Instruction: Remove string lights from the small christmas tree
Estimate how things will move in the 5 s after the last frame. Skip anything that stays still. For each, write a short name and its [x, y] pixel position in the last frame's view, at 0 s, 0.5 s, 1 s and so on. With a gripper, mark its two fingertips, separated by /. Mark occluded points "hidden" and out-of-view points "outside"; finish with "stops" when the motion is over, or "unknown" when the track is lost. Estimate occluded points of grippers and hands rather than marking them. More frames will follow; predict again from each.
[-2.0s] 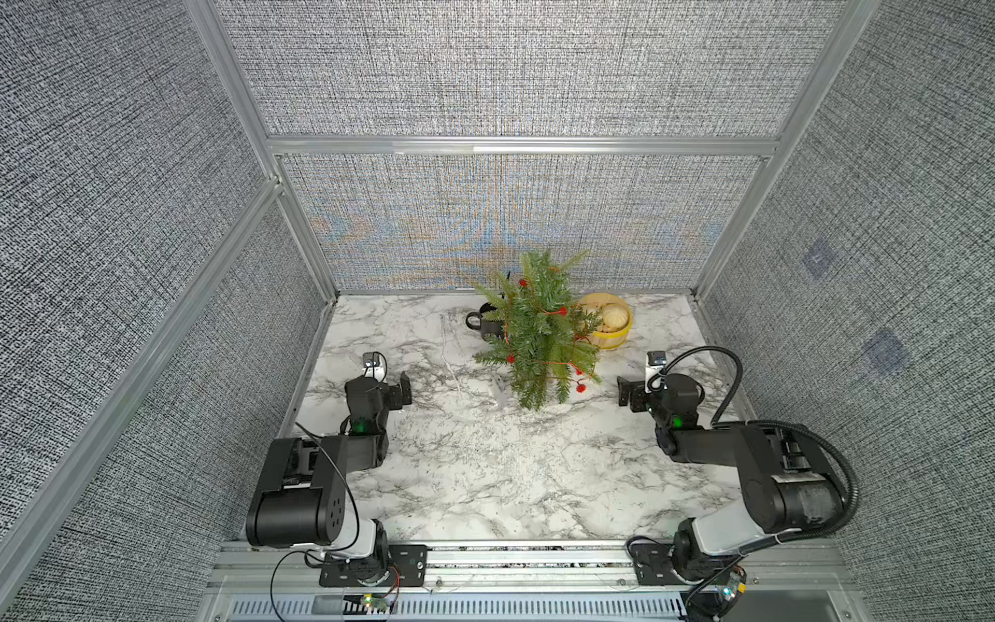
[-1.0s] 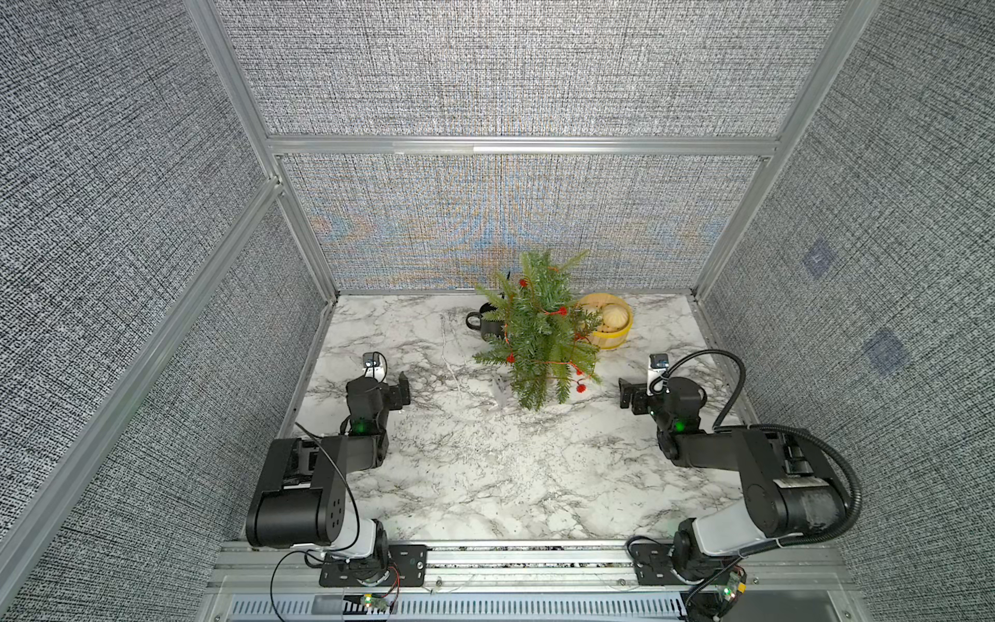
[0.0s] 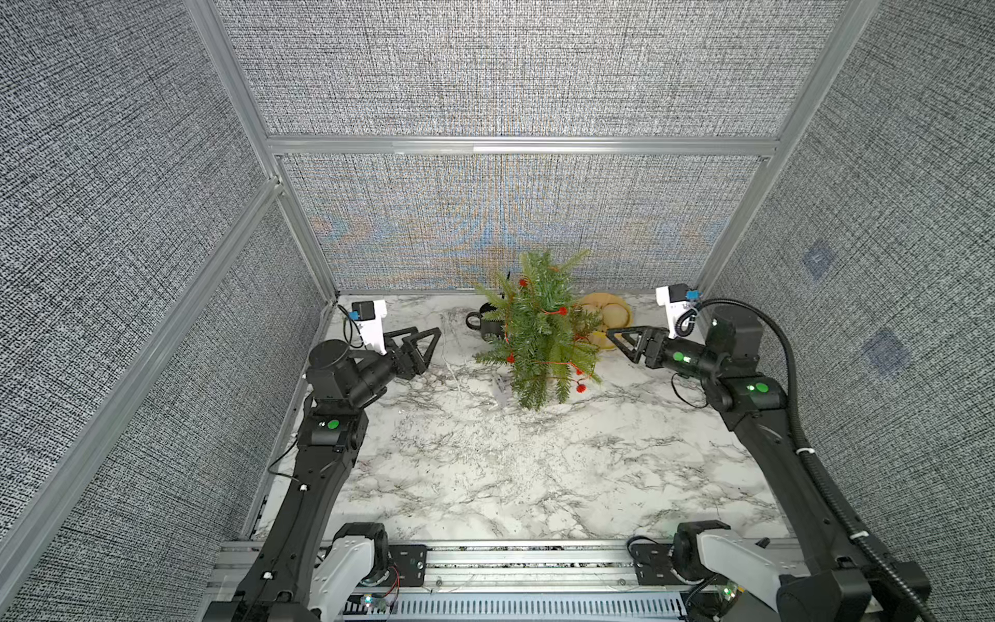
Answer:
left gripper: [440, 330]/[417, 328] [476, 330]/[457, 325] [482, 330]/[463, 327] [483, 330]/[464, 327] [485, 327]/[468, 323] [502, 318]/[486, 312] [522, 307]/[506, 301] [531, 305]/[516, 297] [538, 298]/[526, 290] [546, 296]/[536, 288] [549, 293]/[541, 287]
right gripper: [606, 331]/[627, 328] [586, 326]/[601, 321] [572, 325]/[587, 319] [570, 324]/[585, 318] [569, 321]/[585, 315] [573, 316]/[588, 311] [573, 313]/[588, 309] [574, 322]/[589, 318] [578, 326]/[593, 320] [582, 332]/[597, 326] [583, 334]/[600, 328]

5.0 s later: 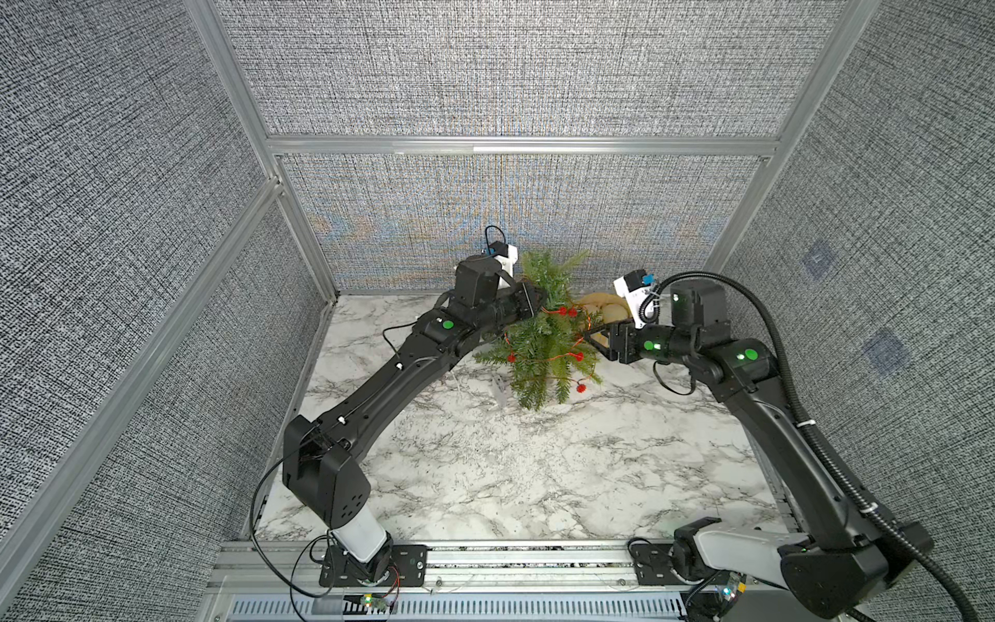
left gripper: [549, 294]/[541, 288] [552, 285]/[546, 281] [557, 279]/[552, 276] [557, 279]/[552, 276] [547, 280]/[544, 277] [534, 278]/[531, 275] [519, 278]/[516, 275] [507, 270]/[504, 267] [502, 252]/[500, 249] [509, 235]/[507, 232] [529, 223]/[526, 220]
right gripper: [583, 334]/[600, 328] [583, 330]/[601, 324] [578, 324]/[597, 319] [570, 318]/[589, 314] [567, 315]/[585, 310] [566, 313]/[584, 308] [566, 313]/[583, 308] [567, 304]/[584, 301] [569, 294]/[587, 289] [573, 279]/[592, 274] [577, 259]/[595, 256]

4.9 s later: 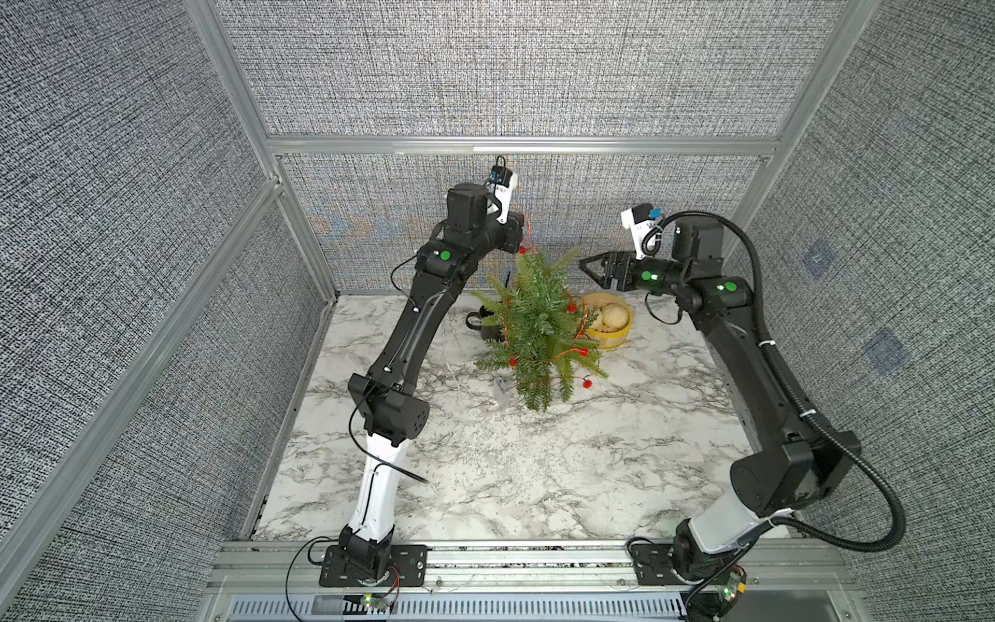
red string lights: [552, 316] [560, 313] [564, 311] [566, 311] [566, 311] [568, 311] [570, 311] [576, 308] [586, 309] [593, 314] [600, 324]
left gripper: [524, 224]/[521, 221] [549, 221]/[547, 218] [558, 219]/[557, 216] [563, 221]/[561, 218] [569, 221]/[566, 215] [577, 222]/[566, 216] [581, 225]/[563, 221] [571, 237]/[548, 237] [538, 281]/[516, 279] [520, 317]/[499, 313] [514, 341]/[492, 336]
right gripper: [578, 261]/[597, 258] [571, 250]/[589, 246] [563, 238]/[580, 233] [558, 235]/[574, 230] [560, 232]/[569, 229] [572, 231]/[577, 228] [583, 230]/[586, 227] [594, 228]/[597, 225] [609, 228]/[613, 225] [620, 237]/[623, 234] [630, 261]/[633, 258]

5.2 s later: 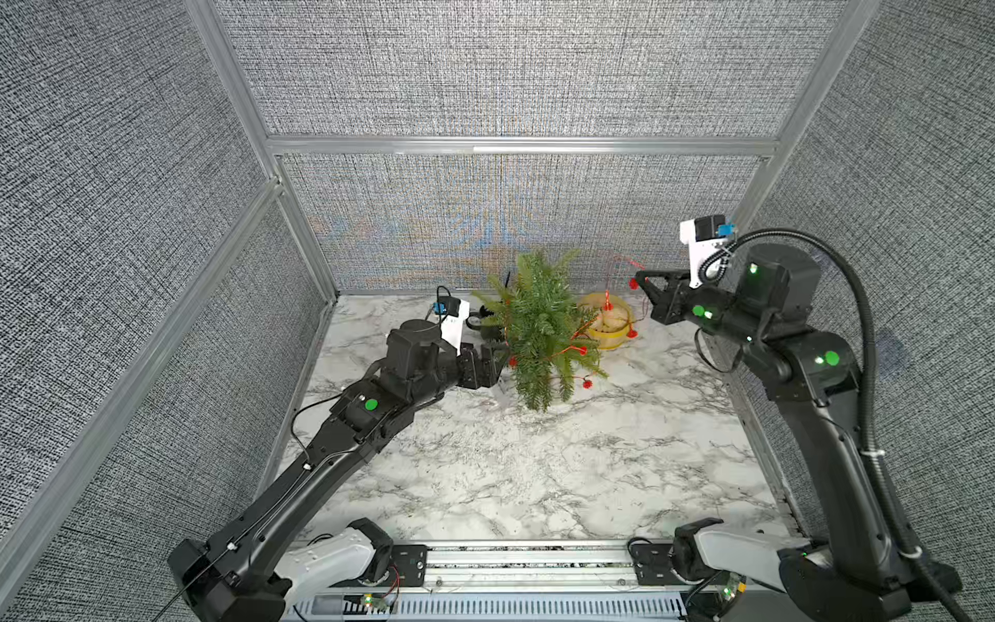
red string lights: [603, 330] [606, 353] [605, 383] [593, 401] [580, 405] [567, 409] [562, 409] [561, 408] [561, 406] [560, 412] [553, 423]
left gripper: [512, 350]/[490, 345] [512, 367]/[491, 360] [510, 371]/[490, 363] [512, 372]/[492, 364] stops
right gripper: [634, 274]/[637, 271] [651, 317]/[654, 314] [654, 373]/[657, 370] [629, 409]/[633, 406] [609, 424]/[612, 420] [589, 439]/[592, 435] [554, 431]/[557, 428] [552, 424]/[555, 421] [557, 420]/[560, 417] [558, 421]/[561, 418] [544, 418]/[547, 415]

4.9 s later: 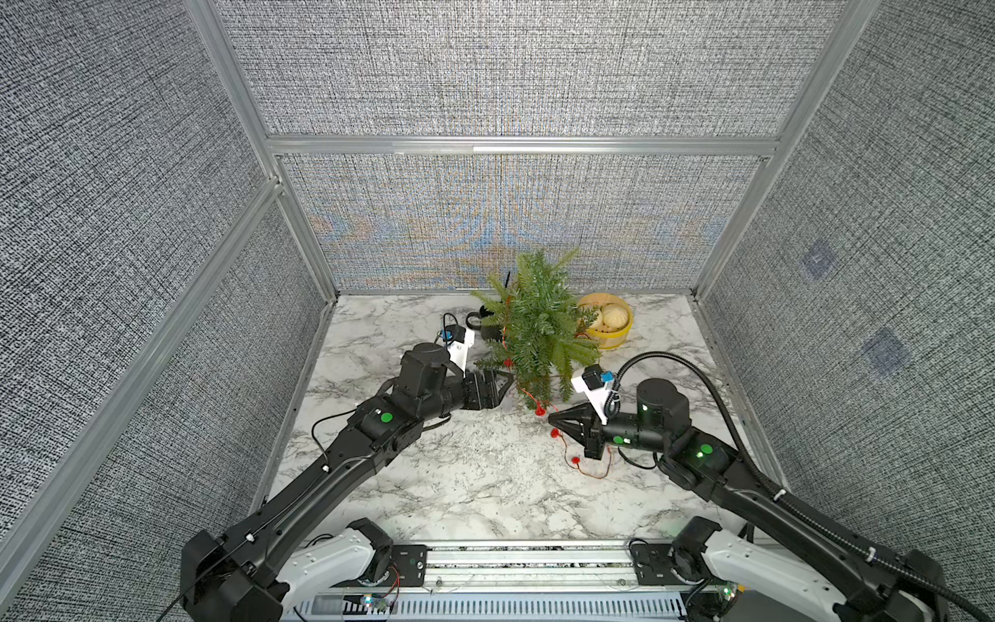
red string lights: [555, 423] [541, 427] [536, 430] [527, 428] [506, 417] [477, 404] [463, 391] [464, 382] [465, 371] [469, 360] [471, 351]
left gripper: [515, 376]/[497, 367] [513, 368]/[500, 361] [514, 375]/[507, 370] [506, 369]/[501, 364] [486, 345]/[481, 341] [467, 320]/[462, 315] [457, 305]/[454, 302] [454, 297]/[451, 294] [457, 279]/[454, 276] [465, 265]/[462, 262] [468, 252]/[465, 249]
right gripper: [547, 418]/[550, 415] [524, 419]/[527, 416] [517, 425]/[520, 422] [508, 416]/[511, 413] [480, 398]/[483, 395] [452, 387]/[458, 378] [450, 394]/[464, 370] [497, 389]/[516, 369] [533, 372]/[552, 358] [545, 364]/[565, 350] [551, 356]/[571, 342]

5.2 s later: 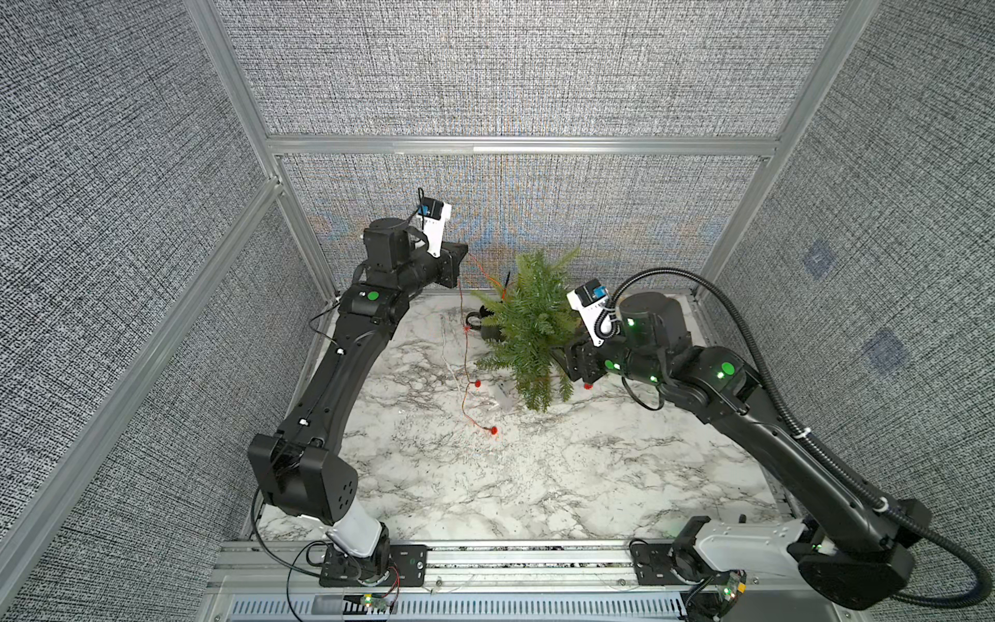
red string lights: [471, 348] [479, 325] [488, 310] [497, 301] [509, 298] [519, 295] [525, 294] [533, 288] [542, 281] stops
left gripper: [468, 247]/[465, 244] [476, 219]/[473, 216] [488, 209]/[485, 205] [507, 201]/[504, 198] [534, 199]/[531, 196] [551, 200]/[548, 197] [560, 206]/[557, 203] [560, 212]/[553, 205] [560, 218]/[547, 207] [562, 220]/[538, 207] [561, 221]/[533, 207]
right gripper: [552, 353]/[572, 339] [557, 309]/[578, 302] [560, 271]/[584, 262] [561, 241]/[584, 231] [553, 229]/[573, 216] [539, 230]/[556, 214] [541, 227]/[552, 214] [546, 215]/[553, 208] [552, 203]/[555, 200] [558, 199]/[561, 196] [558, 197]/[561, 194]

